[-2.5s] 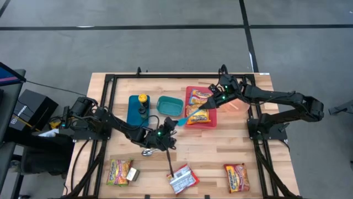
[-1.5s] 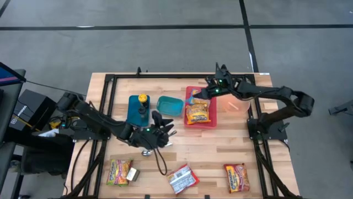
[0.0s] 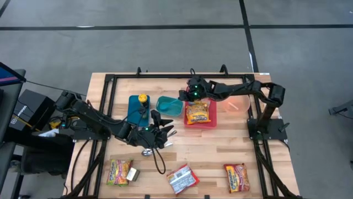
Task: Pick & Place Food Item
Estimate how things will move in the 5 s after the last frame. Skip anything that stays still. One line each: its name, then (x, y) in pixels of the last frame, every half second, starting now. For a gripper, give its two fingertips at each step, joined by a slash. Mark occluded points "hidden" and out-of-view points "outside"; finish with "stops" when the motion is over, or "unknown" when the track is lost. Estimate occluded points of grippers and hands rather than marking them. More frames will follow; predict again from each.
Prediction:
robot's left gripper: (173, 120)/(173, 125) (173, 120)/(173, 125) (173, 120)/(173, 125) (173, 120)/(173, 125) (173, 120)/(173, 125) (173, 120)/(173, 125) (170, 130)/(169, 134) (161, 140)/(159, 144) (157, 144)/(154, 147) (151, 142)/(148, 144) (148, 137)/(148, 142)
robot's right gripper: (179, 98)/(179, 98) (180, 101)/(181, 101) (180, 100)/(181, 100) (181, 100)/(184, 100) (184, 98)/(186, 98) (183, 97)/(185, 96) (187, 106)/(189, 104) (197, 105)/(199, 103) (199, 110)/(201, 107) stops

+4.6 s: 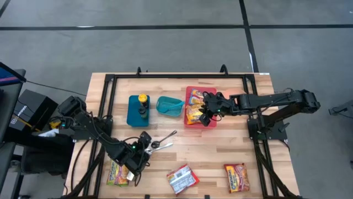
robot's left gripper: (151, 142)/(148, 145) (146, 136)/(147, 141) (134, 153)/(136, 156) (133, 157)/(133, 158) (135, 162)/(135, 162) (132, 167)/(132, 167) (129, 164)/(129, 164) (128, 165)/(129, 166) (126, 170)/(132, 173) stops

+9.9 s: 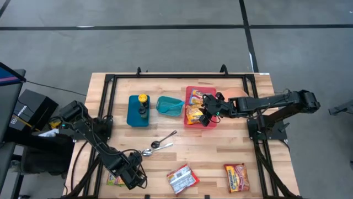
dark green food box: hidden hidden hidden hidden hidden hidden hidden hidden hidden (151, 165) (161, 155)
robot's left gripper: (133, 174)/(138, 177) (134, 173)/(138, 176) (134, 173)/(138, 176) (134, 173)/(138, 176) (134, 173)/(138, 176) (135, 172)/(139, 176) (135, 172)/(139, 175) (136, 172)/(140, 175) (138, 170)/(142, 173) (148, 165)/(152, 169) (157, 153)/(160, 158)

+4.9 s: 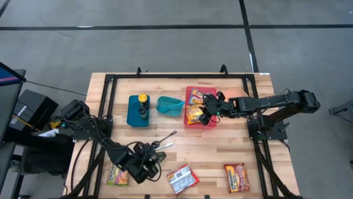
dark green food box: (159, 157) (165, 145) (170, 132) (176, 127) (178, 124) (179, 120) (176, 113) (176, 105) (176, 104) stops
robot's left gripper: (156, 156)/(158, 160) (162, 142)/(165, 147) (167, 131)/(170, 136) (175, 126)/(177, 131) (177, 123)/(178, 128) (178, 120)/(180, 125) (176, 111)/(178, 116) (175, 103)/(177, 108) stops
robot's right gripper: (200, 107)/(202, 104) (195, 106)/(197, 103) (191, 109)/(192, 106) (192, 114)/(193, 110) (193, 118)/(193, 115) (194, 118)/(193, 115) (197, 112)/(197, 109) (187, 113)/(186, 109) (185, 115)/(184, 106) (184, 110)/(182, 101) (182, 110)/(180, 101)

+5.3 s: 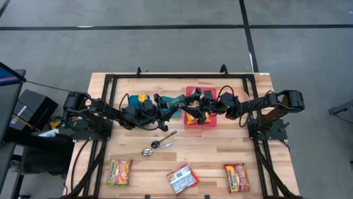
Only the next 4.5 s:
dark green food box: (176, 102) (176, 102) (176, 103) (176, 104) (176, 106) (177, 106) (178, 106) (180, 108) (184, 116) (178, 124)
robot's left gripper: (177, 102)/(178, 106) (177, 102)/(178, 106) (177, 102)/(178, 107) (177, 102)/(179, 107) (178, 103)/(179, 109) (176, 105)/(178, 112) (170, 106)/(172, 115) (169, 107)/(170, 117) (170, 113)/(171, 122) (168, 119)/(169, 128)
robot's right gripper: (182, 107)/(181, 99) (182, 107)/(181, 100) (180, 106)/(179, 101) (179, 107)/(178, 103) (179, 106)/(178, 102) (178, 106)/(178, 102) (178, 105)/(178, 101) (183, 109)/(183, 105) (184, 118)/(184, 114) (178, 127)/(178, 123)

